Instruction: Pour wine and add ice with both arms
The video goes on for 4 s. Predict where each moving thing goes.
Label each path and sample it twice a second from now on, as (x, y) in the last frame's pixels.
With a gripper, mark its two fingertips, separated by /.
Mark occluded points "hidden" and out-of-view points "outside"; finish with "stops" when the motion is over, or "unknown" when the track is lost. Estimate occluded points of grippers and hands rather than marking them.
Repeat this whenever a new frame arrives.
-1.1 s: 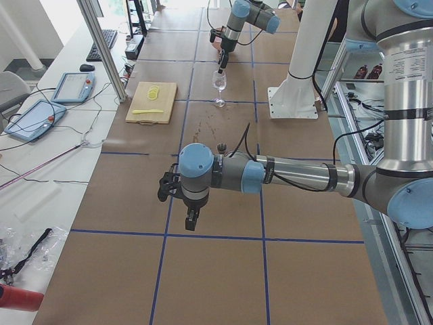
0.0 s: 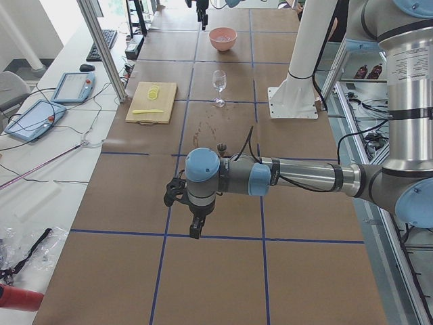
robot's right gripper: (205, 35)/(201, 27) (213, 15)/(208, 8) (224, 7)/(222, 1) (229, 8)/(227, 1) stops

